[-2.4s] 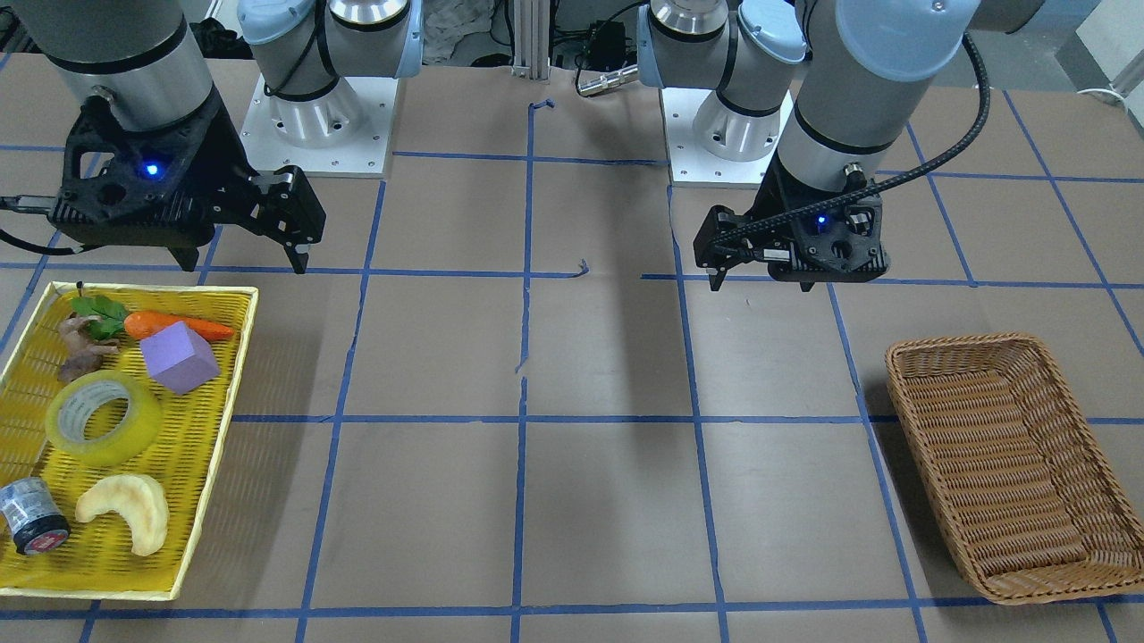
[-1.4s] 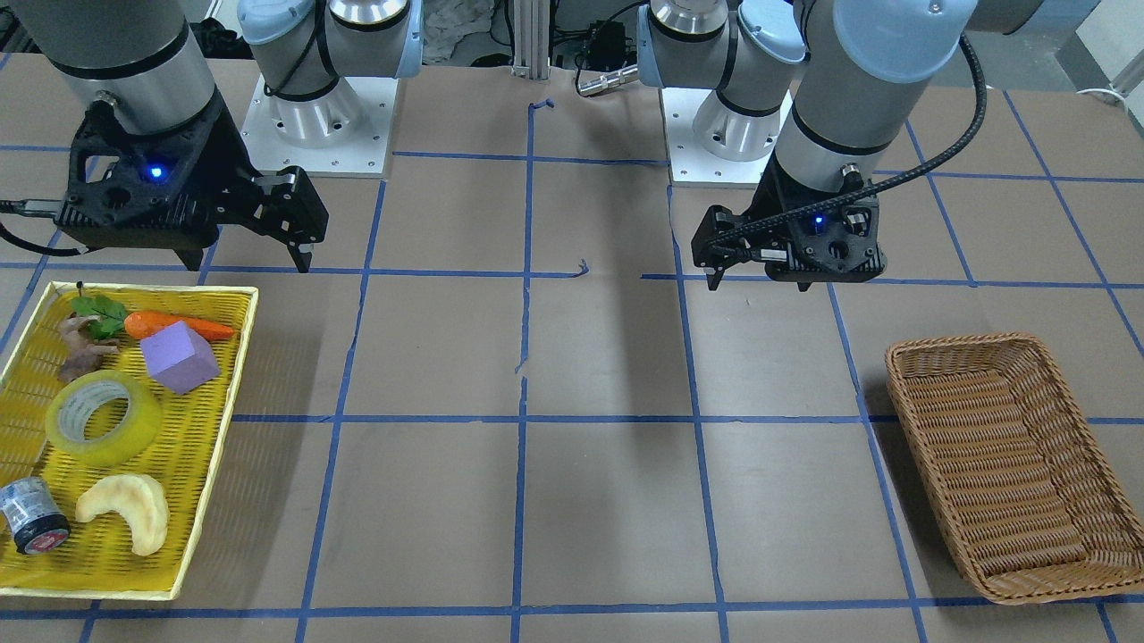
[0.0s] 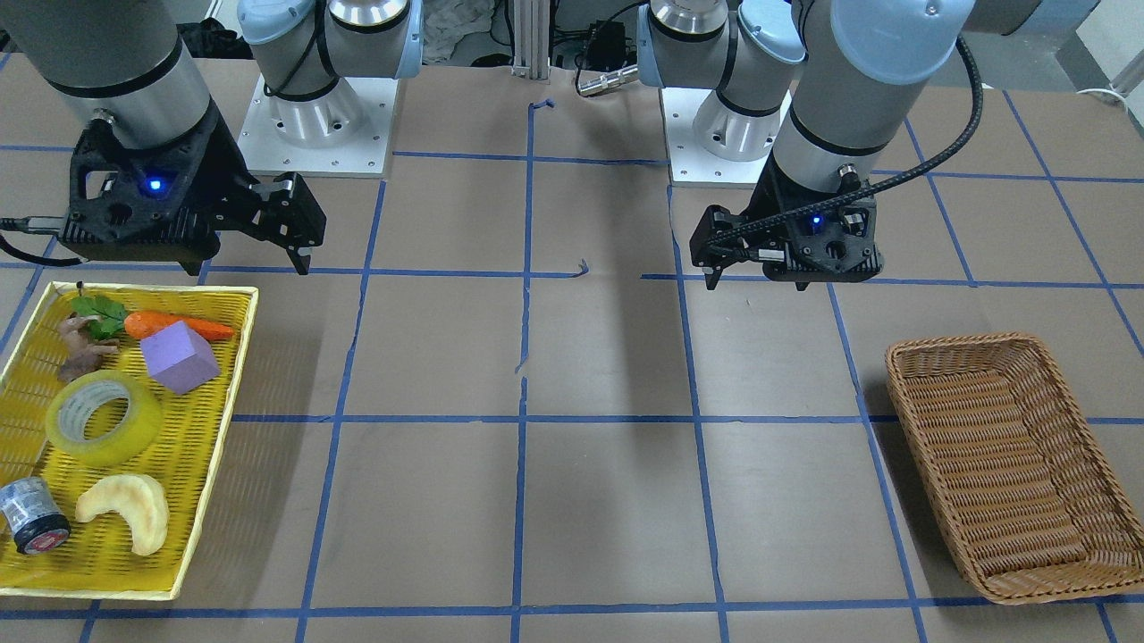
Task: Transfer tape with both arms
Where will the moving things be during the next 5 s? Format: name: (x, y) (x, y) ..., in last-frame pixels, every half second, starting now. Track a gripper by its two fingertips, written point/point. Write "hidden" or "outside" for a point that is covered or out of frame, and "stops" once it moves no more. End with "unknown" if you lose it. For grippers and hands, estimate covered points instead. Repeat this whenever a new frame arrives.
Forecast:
yellow tape roll: (104, 418) (104, 418) (104, 418) (104, 418) (104, 418) (100, 418) (91, 417) (110, 422) (218, 448) (326, 474) (408, 495)
robot's right gripper: (302, 265)/(205, 266) (290, 270)/(192, 273) (193, 287)/(96, 305) (124, 341)/(40, 364) (101, 398)/(22, 436) (93, 411)/(27, 447) (82, 424)/(63, 434) (32, 433)/(14, 442) (81, 453)/(61, 461) (260, 457)/(241, 462) (405, 508)/(388, 510)

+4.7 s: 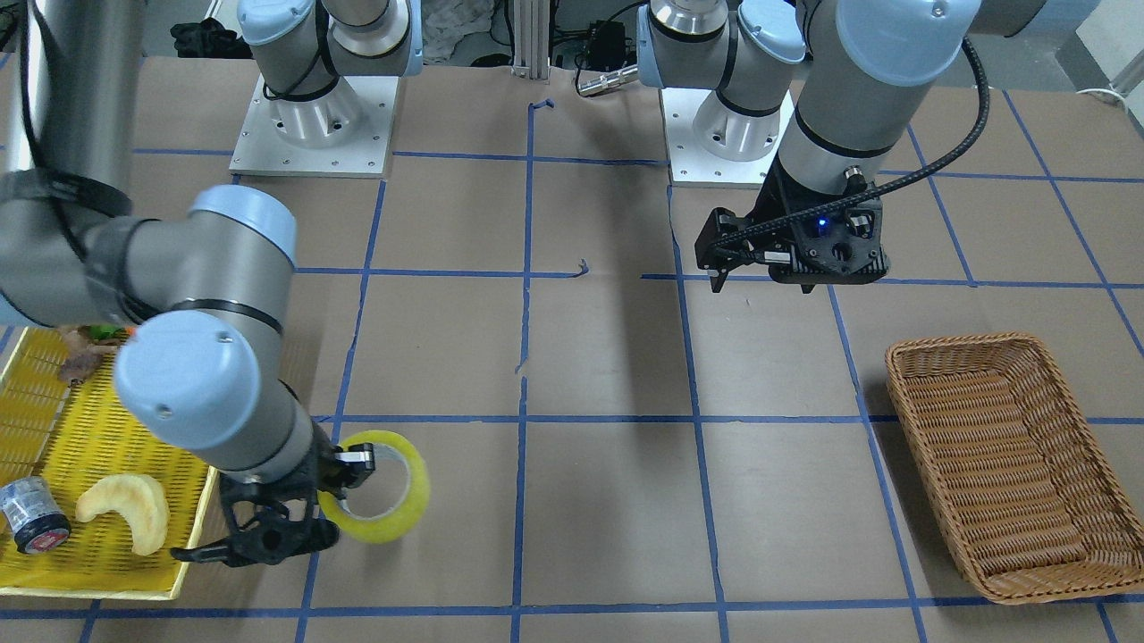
yellow tape roll: (375, 486) (437, 503) (498, 521) (508, 523) (508, 523) (508, 523) (508, 523) (508, 523) (508, 523) (516, 523) (623, 522)
robot's left gripper: (797, 288)/(716, 288) (798, 288)/(717, 288) (798, 288)/(717, 288) (797, 294)/(716, 294) (736, 348)/(655, 337) (627, 408)/(549, 384) (604, 470)/(532, 447) (596, 531)/(524, 510) (588, 549)/(520, 533) (573, 545)/(521, 533) (588, 537)/(572, 533)
robot's right gripper: (335, 483)/(317, 487) (448, 514)/(432, 516) (479, 516)/(462, 518) (490, 475)/(417, 477) (395, 372)/(305, 369) (320, 258)/(227, 256) (319, 240)/(227, 240) (317, 245)/(224, 244) (316, 246)/(223, 245) (325, 246)/(232, 247) (325, 247)/(233, 247)

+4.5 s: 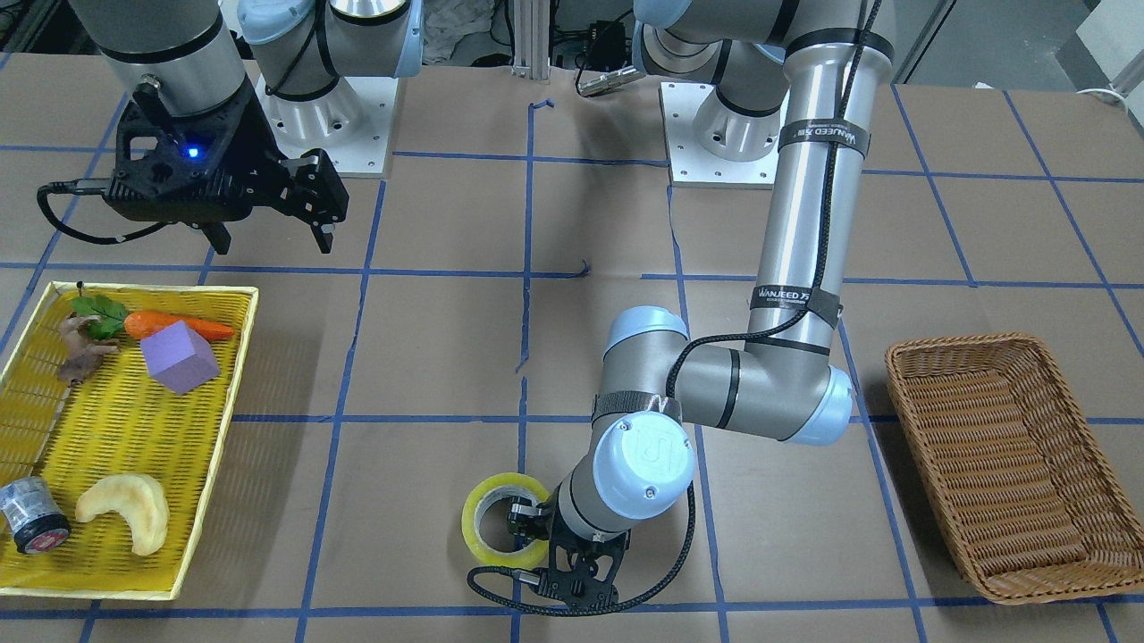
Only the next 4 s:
yellow tape roll: (508, 523) (614, 522) (721, 520) (859, 494) (966, 459) (1009, 439) (999, 452) stops
robot's left gripper: (575, 546)/(519, 533) (578, 537)/(562, 533) (729, 535)/(712, 532) (910, 507)/(892, 505) (1039, 457)/(1023, 454) (1043, 448)/(1028, 446) (1093, 458)/(1033, 453) (1007, 444)/(931, 442) (849, 368)/(768, 368)

